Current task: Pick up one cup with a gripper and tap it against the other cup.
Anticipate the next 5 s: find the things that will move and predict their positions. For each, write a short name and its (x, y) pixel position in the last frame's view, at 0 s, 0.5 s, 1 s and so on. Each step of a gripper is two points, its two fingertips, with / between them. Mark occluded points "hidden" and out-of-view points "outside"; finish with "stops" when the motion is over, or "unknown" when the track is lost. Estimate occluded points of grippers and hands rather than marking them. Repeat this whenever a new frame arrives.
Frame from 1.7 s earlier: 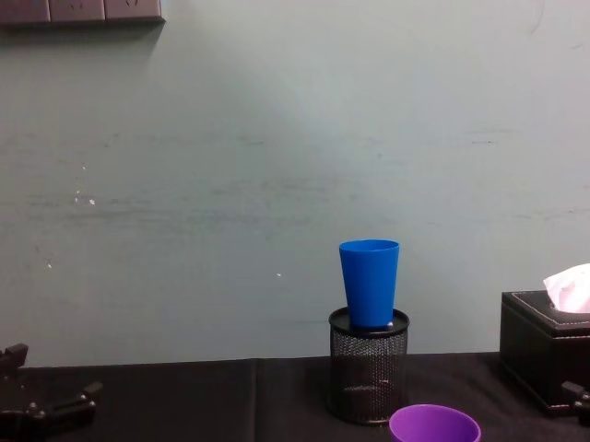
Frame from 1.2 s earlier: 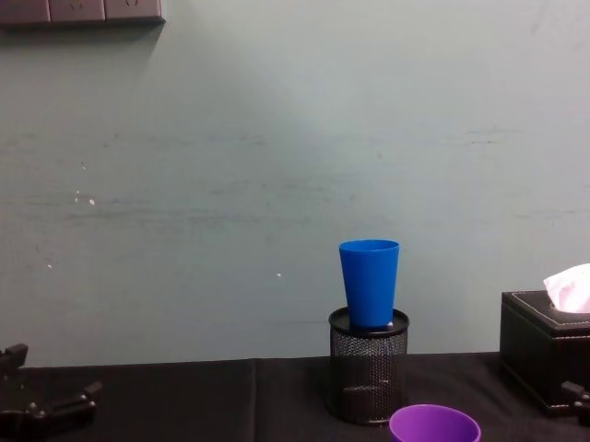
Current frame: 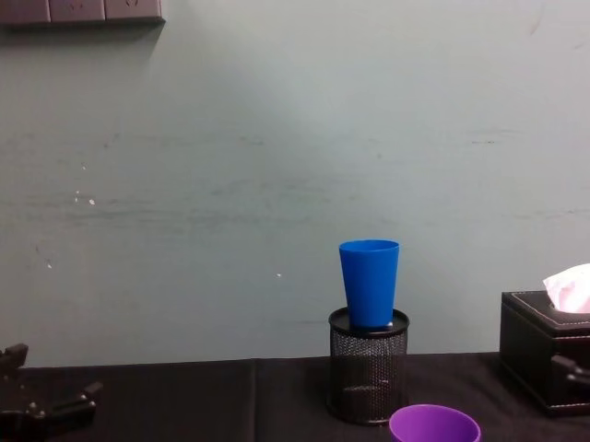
purple plastic cup: (434, 429) (434, 429) (434, 429) (434, 429) (434, 429) (434, 429) (428, 366) (421, 303) (417, 299) stops
right gripper: (555, 364)/(588, 344) outside outside (419, 440)/(489, 430) (406, 440)/(475, 429) (403, 440)/(467, 429) (393, 361)/(460, 345) (383, 280)/(452, 261) (378, 275)/(447, 257) (374, 272)/(443, 253) (374, 272)/(443, 253)

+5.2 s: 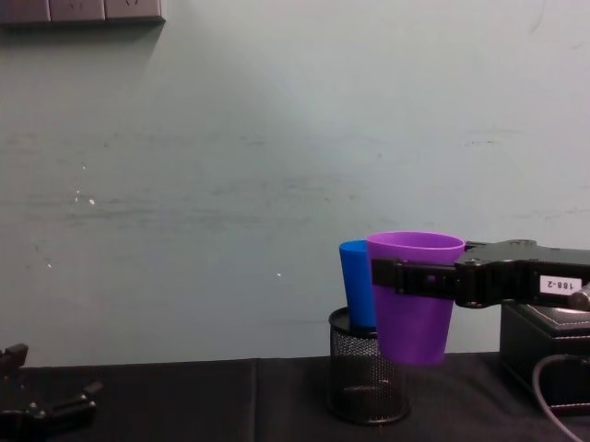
purple plastic cup: (414, 296) (414, 296) (414, 296) (414, 296) (412, 298) (401, 310) (370, 312) (370, 298) (372, 292) (372, 287) (372, 284)
right gripper: (374, 272)/(443, 253) (374, 272)/(443, 253) (374, 272)/(443, 253) (374, 272)/(443, 253) (373, 274)/(441, 256) (364, 287)/(427, 272) (335, 289)/(393, 277) (336, 279)/(391, 268) (337, 272)/(390, 263) (337, 267)/(390, 259) (336, 262)/(390, 255)

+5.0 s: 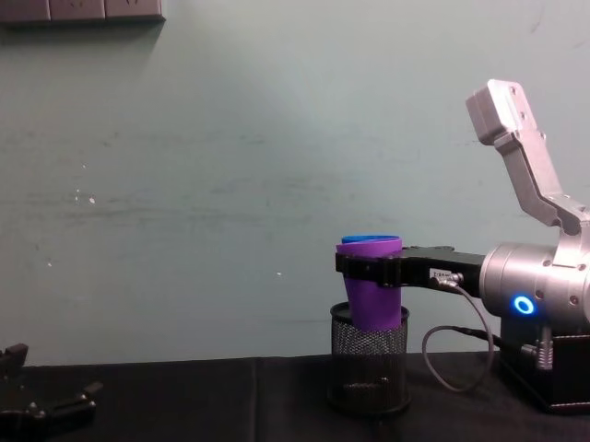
purple plastic cup: (372, 284) (371, 284) (371, 284) (371, 284) (371, 284) (378, 295) (387, 310) (396, 325) (402, 366) (397, 404) (393, 421)
right gripper: (336, 262)/(390, 255) (336, 262)/(390, 255) (336, 262)/(389, 255) (336, 262)/(389, 255) (336, 262)/(389, 255) (341, 273)/(397, 263) (347, 285)/(408, 274) (354, 298)/(418, 284) (359, 344)/(430, 321) (356, 405)/(428, 371) (354, 437)/(424, 403)

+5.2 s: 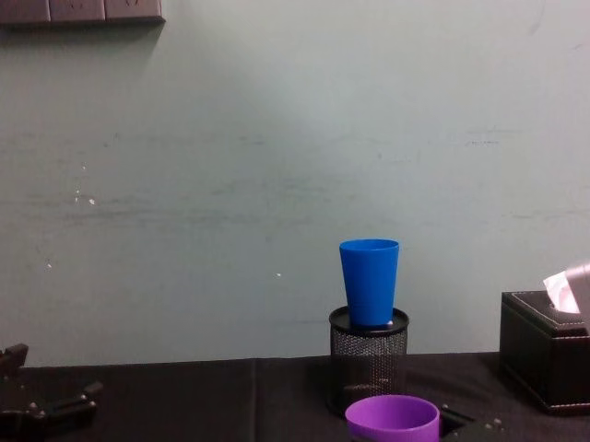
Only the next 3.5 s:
purple plastic cup: (394, 424) (395, 426) (397, 428) (400, 430) (405, 431) (409, 432) stops
right gripper: (354, 440)/(424, 410) (356, 440)/(427, 416) (358, 440)/(430, 423) (365, 416)/(436, 399) (375, 373)/(444, 354) (384, 330)/(452, 309) (464, 367)/(544, 349) (479, 376)/(560, 358)

